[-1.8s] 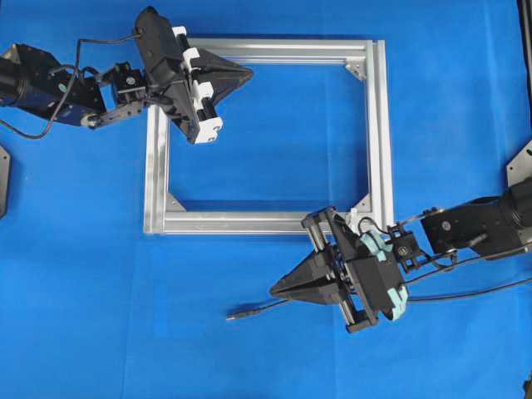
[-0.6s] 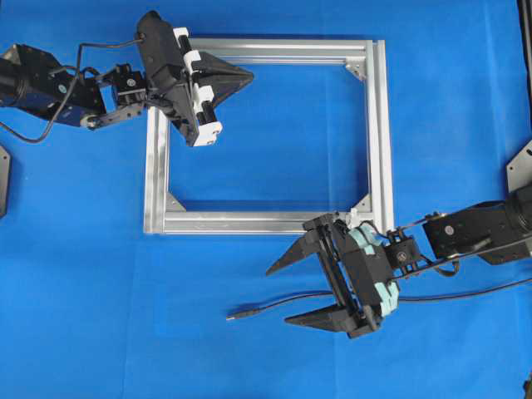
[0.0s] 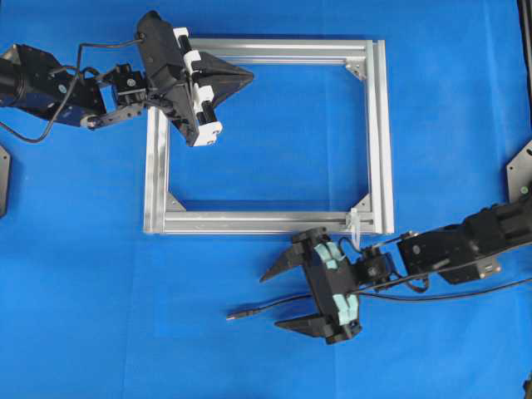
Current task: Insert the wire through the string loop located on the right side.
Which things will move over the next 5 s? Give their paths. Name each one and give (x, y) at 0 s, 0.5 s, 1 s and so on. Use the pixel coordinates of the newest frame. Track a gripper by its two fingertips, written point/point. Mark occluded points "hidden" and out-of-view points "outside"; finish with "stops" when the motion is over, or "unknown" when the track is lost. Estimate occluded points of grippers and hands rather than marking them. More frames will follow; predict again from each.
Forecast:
black wire with plug: (379, 298) (379, 298) (379, 296) (379, 294) (379, 292) (379, 292) (379, 292) (383, 290) (410, 275) (441, 257) (455, 248)
robot's right gripper: (270, 329)/(256, 279) (263, 316)/(257, 290) (260, 304)/(260, 303) (264, 305)/(264, 304) (267, 305)/(267, 304) (268, 305)/(267, 304) (268, 305)/(267, 304) (271, 304)/(271, 303) (327, 289)/(327, 287) (397, 262)/(397, 261) (420, 255)/(420, 254)

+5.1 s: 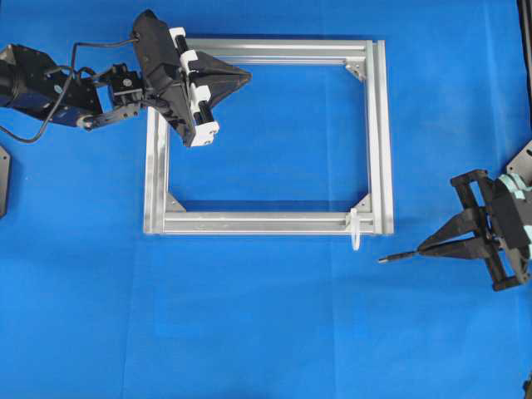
black wire with plug: (455, 248) (450, 222) (450, 222) (450, 222) (450, 222) (450, 222) (449, 222) (437, 225) (425, 226) stops
robot's left gripper: (244, 78)/(246, 81) (244, 79)/(246, 82) (245, 79)/(246, 82) (245, 80)/(246, 83) (245, 80)/(246, 83) (244, 80)/(246, 83) (245, 80)/(246, 83) (245, 79)/(246, 83) (245, 80)/(246, 84) (251, 114)/(252, 117) (250, 207)/(250, 211)
robot's right gripper: (419, 254)/(419, 253) (408, 226)/(408, 224) (408, 225)/(407, 224) (408, 225)/(407, 224) (408, 225)/(407, 224) (408, 225)/(408, 224) (407, 225)/(407, 224) (382, 226)/(382, 225) (355, 224)/(355, 222) stops

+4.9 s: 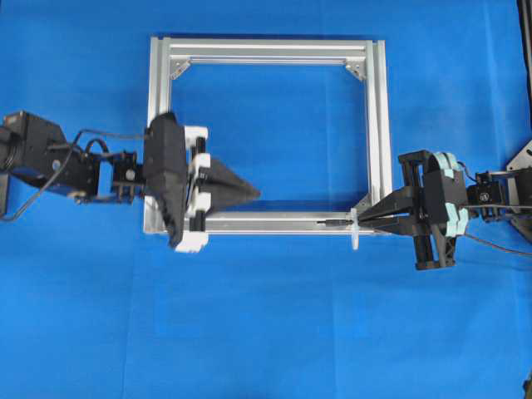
robot's left gripper: (251, 196)/(251, 200) (258, 213)/(258, 217) (320, 219)/(320, 223) (341, 221)/(341, 225) (338, 198)/(340, 243) (333, 198)/(335, 250) (332, 201)/(334, 252) (333, 201)/(334, 252) (333, 201)/(334, 252) (332, 202)/(334, 250) (333, 222)/(333, 230)

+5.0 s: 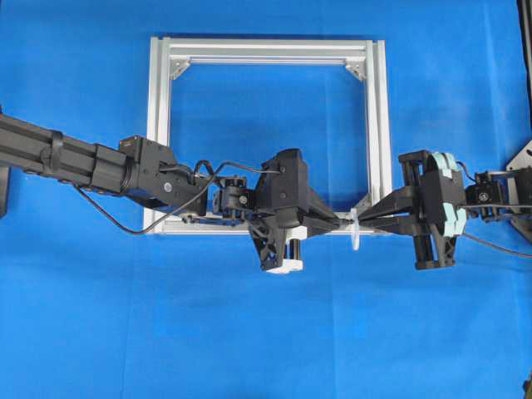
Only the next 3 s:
black wire with plug: (425, 226) (425, 226) (409, 230) (394, 234) (359, 238) (326, 232) (325, 228)
robot's left gripper: (333, 222)/(333, 230) (333, 222)/(333, 230) (333, 222)/(333, 230) (296, 216)/(295, 224) (198, 206)/(198, 214) (119, 194)/(119, 202) (115, 194)/(114, 206)
robot's right gripper: (356, 224)/(356, 222) (356, 228)/(356, 220) (359, 252)/(354, 197) stops

